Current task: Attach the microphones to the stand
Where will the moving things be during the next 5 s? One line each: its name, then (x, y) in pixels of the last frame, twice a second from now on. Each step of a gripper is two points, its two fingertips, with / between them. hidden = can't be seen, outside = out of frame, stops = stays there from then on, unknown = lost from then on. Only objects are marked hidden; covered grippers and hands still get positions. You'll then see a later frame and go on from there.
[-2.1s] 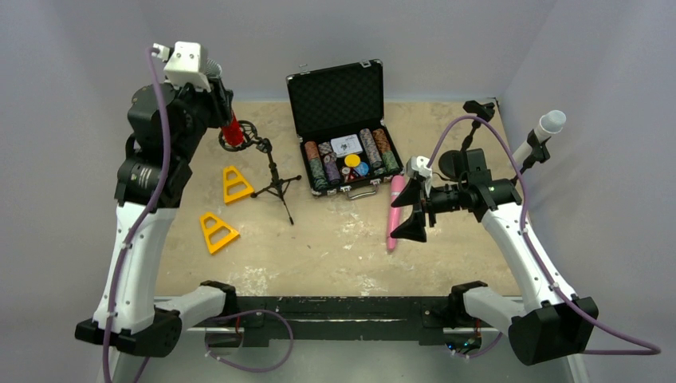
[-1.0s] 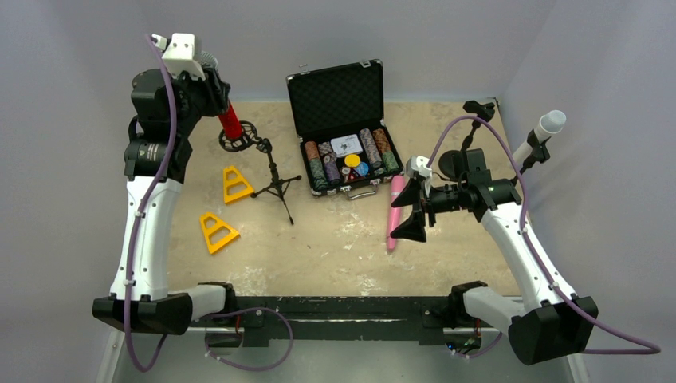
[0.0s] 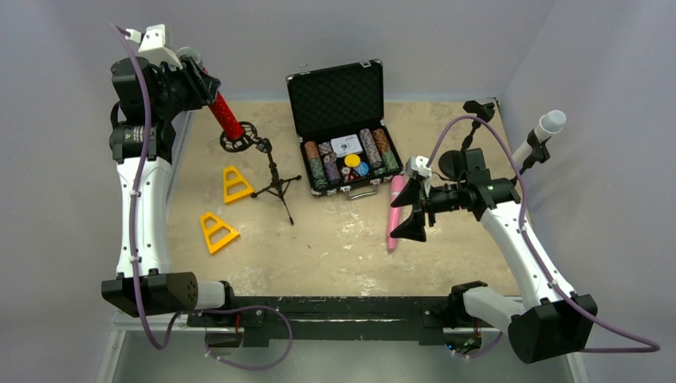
red microphone: (212, 95) (214, 98) (212, 100) (213, 101) (213, 102) (214, 102) (215, 106) (218, 113) (229, 137) (240, 144) (240, 144)
robot's left gripper: (205, 83)/(219, 82) (205, 87)/(218, 84) (207, 90)/(218, 86) (209, 92)/(220, 88) (210, 94)/(221, 90) (211, 96)/(222, 92) (213, 99)/(223, 95) (213, 105)/(224, 102) (228, 135)/(237, 130) (235, 138)/(245, 134) (228, 149)/(249, 142)
robot's right gripper: (391, 234)/(391, 205) (391, 234)/(391, 205) (390, 236)/(390, 207) (380, 238)/(373, 203) (310, 198)/(307, 166) (274, 177)/(278, 154) (264, 166)/(265, 161) (265, 167)/(266, 161) (264, 165)/(265, 160) (265, 166)/(266, 160) (275, 171)/(278, 150)

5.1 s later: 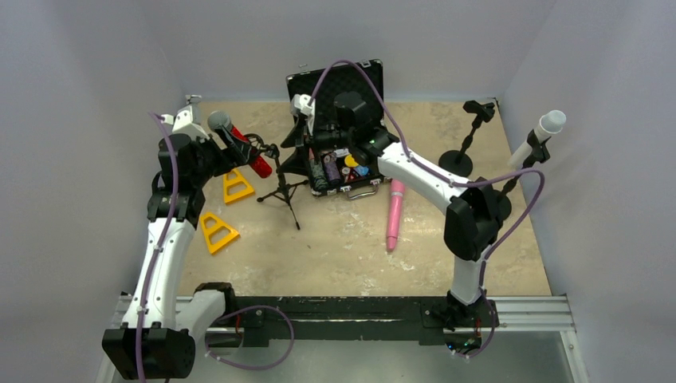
robot's left gripper: (225, 153)/(248, 144) (203, 157)/(234, 149) (229, 173)/(258, 177) (247, 182)/(271, 193) stops
robot's right gripper: (278, 170)/(281, 147) (322, 170)/(324, 145) (393, 188)/(407, 157) (416, 182)/(437, 158) (414, 191)/(433, 166) (413, 193)/(431, 167) (417, 195)/(433, 168) (434, 174)/(455, 147) (446, 153)/(468, 123) (468, 107)/(496, 78) (469, 116)/(492, 89)

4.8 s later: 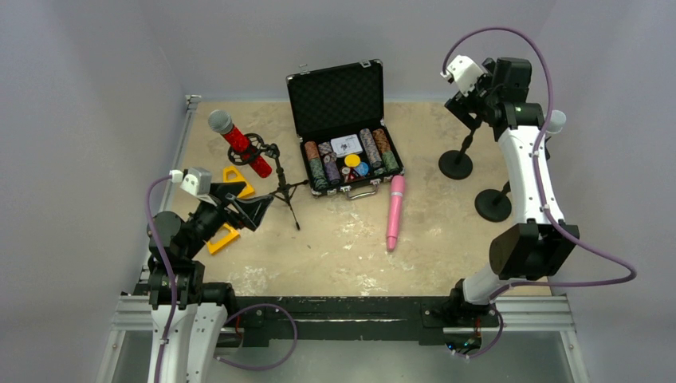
black round-base microphone stand: (466, 142) (466, 142) (466, 142) (449, 161) (433, 182) (428, 188) stops
robot's left gripper: (246, 183)/(271, 194) (246, 182)/(271, 194) (246, 182)/(271, 194) (246, 182)/(271, 194) (247, 183)/(272, 194) (251, 183)/(275, 196) (263, 186)/(282, 201) (317, 228)/(329, 249) (351, 222)/(376, 234) (380, 222)/(407, 229) (383, 230)/(400, 234)
robot's right gripper: (469, 113)/(494, 86) (467, 118)/(485, 93) (469, 111)/(475, 102) (455, 127)/(459, 117) (428, 161)/(430, 149) (416, 180)/(425, 149) (418, 192)/(432, 155) (405, 248)/(412, 215) (412, 219)/(432, 194) (419, 207)/(442, 187) (419, 207)/(443, 187)

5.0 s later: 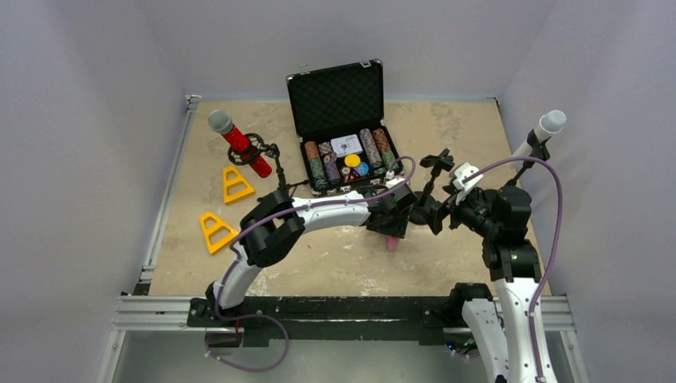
pink microphone: (395, 213) (356, 216) (352, 188) (386, 170) (394, 175) (397, 191) (397, 195) (398, 196) (354, 197) (340, 210) (349, 210)
robot's left gripper: (382, 230)/(400, 235) (355, 239)/(363, 242) (338, 220)/(347, 223) (378, 200)/(384, 204) (393, 201)/(398, 206) (349, 201)/(361, 224) (377, 183)/(388, 208) (403, 181)/(409, 200) (384, 186)/(389, 199) (347, 198)/(353, 213) (354, 200)/(359, 214)
robot's right gripper: (419, 207)/(443, 187) (417, 209)/(439, 188) (395, 233)/(401, 207) (381, 201)/(382, 180) (379, 189)/(379, 183) (387, 206)/(387, 195) (389, 215)/(388, 204) (388, 216)/(387, 205) (400, 214)/(403, 183) (447, 182)/(454, 146) (450, 174)/(450, 140)

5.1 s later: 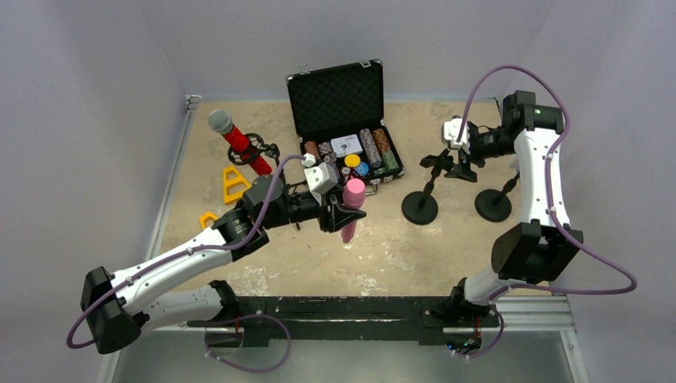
pink microphone: (352, 210) (381, 179) (399, 164) (416, 152) (417, 149) (417, 150) (418, 144) (417, 149) (419, 150) (419, 152) (410, 160)
robot's left gripper: (360, 198)/(366, 212) (388, 168)/(394, 182) (408, 151)/(413, 165) (426, 138)/(432, 151) (434, 135)/(439, 147) (432, 132)/(438, 143) (433, 129)/(439, 141) (434, 133)/(439, 145) (434, 134)/(439, 145) (434, 137)/(439, 149) (419, 142)/(425, 154)
robot's right gripper: (445, 175)/(444, 144) (442, 178)/(440, 150) (440, 169)/(439, 156) (439, 171)/(439, 157) (437, 173)/(437, 157) (435, 173)/(435, 158) (432, 177)/(433, 162) (432, 179)/(433, 161) (436, 184)/(437, 162) (437, 177)/(437, 171) (439, 183)/(442, 162)

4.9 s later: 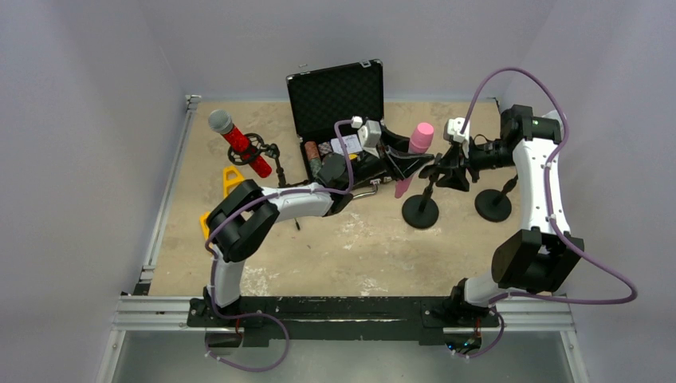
pink microphone: (414, 159) (390, 163) (378, 166) (375, 167) (370, 166) (372, 174) (380, 177) (393, 176) (398, 180) stops
black round-base microphone stand: (427, 194) (425, 198) (410, 212) (405, 216) (405, 216) (405, 216) (405, 216) (404, 218) (404, 221) stops
robot's left gripper: (428, 143)/(433, 154) (403, 139)/(408, 152) (391, 151)/(396, 165) (389, 149)/(394, 163) (383, 149)/(388, 164) (386, 160)/(389, 176) (394, 163)/(396, 180) (408, 167)/(410, 183) (419, 163)/(421, 179) stops
robot's right gripper: (436, 184)/(439, 165) (442, 175)/(443, 165) (429, 191)/(432, 185) (410, 194)/(417, 184) (419, 203)/(429, 171) (424, 202)/(420, 167) (417, 203)/(410, 175) (413, 199)/(410, 184) (412, 200)/(410, 184) (410, 204)/(409, 188) (410, 207)/(408, 187)

